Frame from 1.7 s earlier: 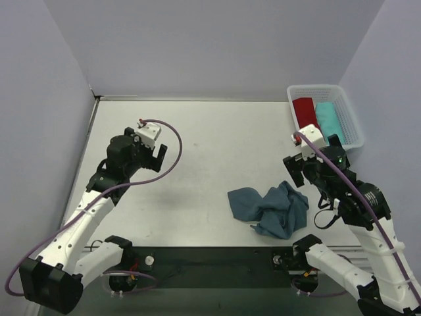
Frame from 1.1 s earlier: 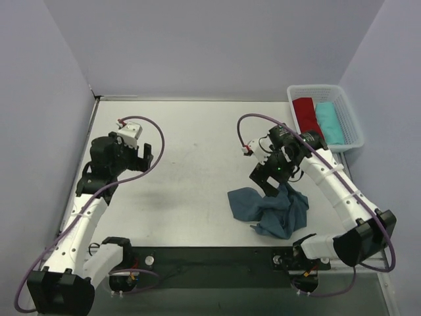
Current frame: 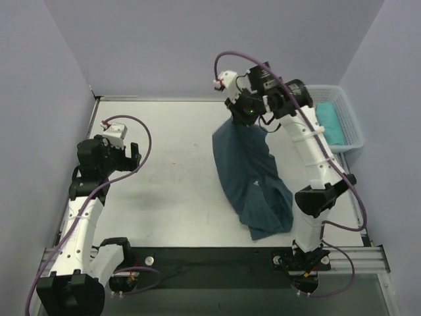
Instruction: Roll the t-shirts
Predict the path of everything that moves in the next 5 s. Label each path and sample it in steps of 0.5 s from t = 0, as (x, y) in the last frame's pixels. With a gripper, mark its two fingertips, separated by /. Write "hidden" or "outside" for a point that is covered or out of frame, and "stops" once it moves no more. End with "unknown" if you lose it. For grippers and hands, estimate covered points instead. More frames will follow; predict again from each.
dark blue t-shirt: (253, 178) (262, 145) (270, 126) (246, 139) (208, 157) (208, 157) (208, 157) (210, 152) (221, 166) (225, 180) (226, 184)
robot's left gripper: (117, 150)/(140, 155) (116, 141)/(139, 147) (114, 137)/(138, 143) (112, 135)/(137, 140) (118, 137)/(141, 144) (134, 150)/(154, 158) (128, 151)/(149, 157) (128, 149)/(149, 156) (120, 141)/(142, 147) stops
robot's right gripper: (235, 121)/(235, 121) (271, 90)/(271, 90) (287, 40)/(287, 39) (212, 81)/(213, 80) (240, 177)/(251, 162) (258, 195)/(261, 179) (255, 186)/(255, 175) (225, 134)/(225, 134) (263, 68)/(263, 68) (298, 168)/(306, 164) (266, 178)/(266, 170)

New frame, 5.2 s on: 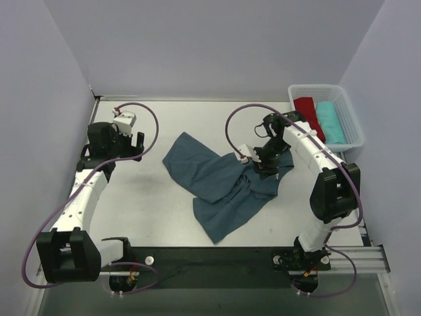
dark blue t-shirt: (226, 184) (226, 184) (226, 184) (226, 184) (226, 184) (226, 184) (226, 184) (227, 183) (229, 182) (231, 185) (224, 174)
robot's left gripper: (122, 141)/(143, 148) (119, 143)/(141, 151) (117, 149)/(139, 156) (116, 151)/(138, 157) (117, 151)/(138, 157) (117, 151)/(139, 157) (145, 150)/(162, 162) (163, 136)/(178, 146) (161, 153)/(174, 161) (164, 163)/(164, 163) (153, 109)/(157, 111)
robot's right gripper: (259, 179)/(255, 171) (254, 189)/(248, 185) (254, 190)/(249, 186) (255, 191)/(250, 187) (257, 192)/(254, 190) (255, 187)/(254, 186) (264, 159)/(264, 159) (284, 147)/(284, 147) (284, 135)/(284, 135) (283, 136)/(283, 136) (301, 100)/(302, 99)

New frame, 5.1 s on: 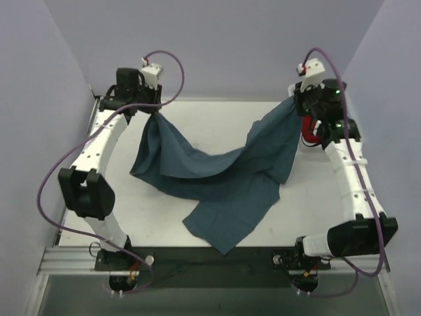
dark blue t-shirt: (222, 172) (218, 178) (218, 179) (218, 180) (218, 180) (218, 180) (218, 179) (217, 151) (218, 135) (225, 140) (221, 168)
robot's left gripper: (153, 104)/(161, 107) (147, 139)/(158, 142) (156, 162)/(163, 163) (155, 166)/(163, 167) (155, 167)/(163, 168) (159, 168)/(162, 168) (158, 162)/(158, 162) (126, 104)/(126, 104) (98, 81)/(98, 81) (64, 86)/(64, 86) (14, 83)/(14, 83)
robot's right gripper: (297, 98)/(297, 98) (284, 126)/(284, 125) (280, 133)/(280, 133) (280, 136)/(280, 136) (279, 136)/(279, 136) (279, 136)/(279, 136) (280, 131)/(280, 131) (312, 70)/(312, 70) (338, 52)/(338, 52) (389, 65)/(389, 65) outside

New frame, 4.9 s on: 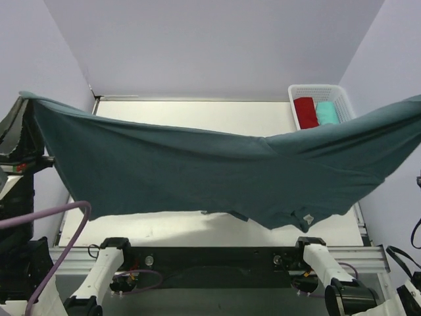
dark blue t-shirt: (220, 169) (224, 168) (203, 206) (204, 183) (205, 177) (203, 179) (201, 181) (198, 184) (195, 188) (193, 191) (193, 191)
robot's left gripper: (26, 90)/(26, 90) (75, 51)/(75, 51) (147, 122)/(147, 122) (152, 115)/(152, 115) (150, 100)/(150, 100) (148, 101)/(148, 101) (146, 103)/(146, 103) (137, 111)/(137, 111) (133, 118)/(133, 118) (127, 139)/(127, 139) (125, 155)/(125, 156)
robot's right gripper: outside (395, 28)/(395, 28) (273, 114)/(273, 114) (270, 102)/(270, 102) (266, 101)/(266, 101) (267, 111)/(267, 111) (269, 134)/(269, 134) (269, 144)/(269, 144) (261, 163)/(261, 163) (258, 177)/(259, 176) (249, 194)/(253, 189)

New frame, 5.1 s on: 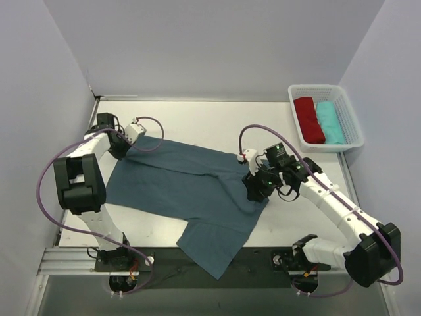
robot's left gripper: (123, 155)/(124, 156) (106, 131)/(115, 135) (120, 151)/(128, 152) (121, 156)/(129, 156) (121, 156)/(128, 156) (119, 157)/(127, 157) (118, 156)/(126, 157) (116, 153)/(124, 154) stops
robot's right gripper: (249, 197)/(253, 190) (244, 170)/(251, 164) (233, 170)/(239, 164) (232, 175)/(236, 170) (229, 175)/(231, 172) (231, 174)/(234, 171) stops

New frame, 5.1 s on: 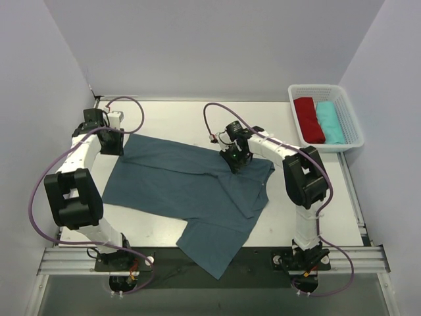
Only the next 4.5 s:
robot's left gripper: (115, 153)/(123, 154) (116, 153)/(124, 154) (117, 151)/(125, 152) (125, 147)/(133, 148) (126, 155)/(134, 156) (126, 154)/(134, 155) (136, 149)/(142, 150) (142, 145)/(148, 146) stops
robot's right gripper: (233, 172)/(233, 172) (217, 183)/(217, 183) (197, 207)/(200, 201) (230, 177)/(231, 175) (237, 194)/(238, 193) (222, 211)/(222, 210) (242, 183)/(243, 181) (256, 156)/(256, 155) (262, 156)/(263, 156) (272, 162)/(272, 162)

